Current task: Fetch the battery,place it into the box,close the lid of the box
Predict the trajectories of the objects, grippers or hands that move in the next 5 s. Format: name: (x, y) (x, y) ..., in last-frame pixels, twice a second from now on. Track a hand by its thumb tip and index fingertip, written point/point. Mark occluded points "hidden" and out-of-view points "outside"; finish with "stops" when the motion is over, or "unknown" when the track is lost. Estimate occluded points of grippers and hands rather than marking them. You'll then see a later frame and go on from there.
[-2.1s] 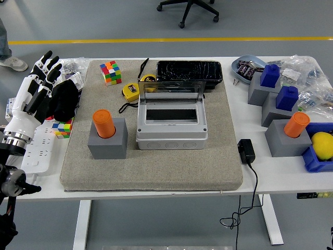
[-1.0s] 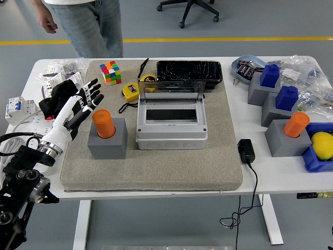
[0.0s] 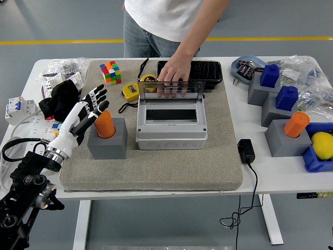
orange cylindrical battery: (104, 123) (106, 124) (107, 123) (107, 124) (106, 126) (103, 129) (102, 127) (97, 118) (117, 89) (156, 94) (169, 112)
gray block with round hole: (108, 139) (108, 139) (108, 139) (108, 139) (107, 141) (106, 145) stops
left robot hand: (108, 102)/(103, 85) (126, 116)/(113, 88) (132, 127)/(122, 95) (132, 128)/(125, 103) (132, 129)/(123, 111) (132, 129)/(117, 119) (131, 127)/(116, 118) (126, 114)/(110, 107) (149, 96)/(132, 84) (188, 109)/(175, 84) (204, 124)/(190, 102)
human hand on the left: (126, 11)/(125, 15) (131, 23)/(129, 27) (129, 25)/(128, 29) stops

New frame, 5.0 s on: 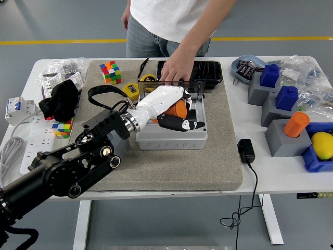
orange cylindrical battery: (169, 112) (169, 108) (167, 105) (166, 105) (165, 107) (166, 113) hidden hidden hidden hidden hidden
left robot hand: (204, 124)/(190, 102) (205, 118)/(190, 98) (201, 115)/(187, 95) (199, 118)/(184, 96) (198, 121)/(184, 98) (197, 122)/(188, 102) (208, 116)/(200, 103) (194, 49)/(202, 50) (182, 32)/(192, 30) (186, 74)/(177, 58) (180, 85)/(161, 64)

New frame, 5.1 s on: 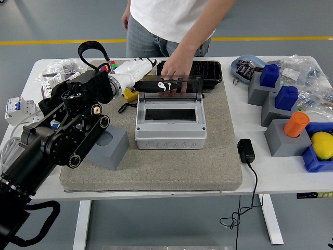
tinted transparent box lid: (170, 88) (171, 88) (171, 91) (171, 98) (171, 111) stops
left robot hand: (178, 86)/(158, 64) (177, 89)/(161, 72) (182, 93)/(165, 84) (192, 101)/(173, 92) (199, 120)/(180, 111) (184, 69)/(168, 65) (156, 0)/(140, 0) outside outside outside outside
human hand on the right: (162, 84)/(160, 96) (162, 84)/(160, 96) (162, 84)/(160, 96) (162, 84)/(160, 96) (162, 84)/(160, 96) (161, 84)/(160, 96) (146, 70)/(153, 77) (70, 44)/(83, 47) outside outside outside

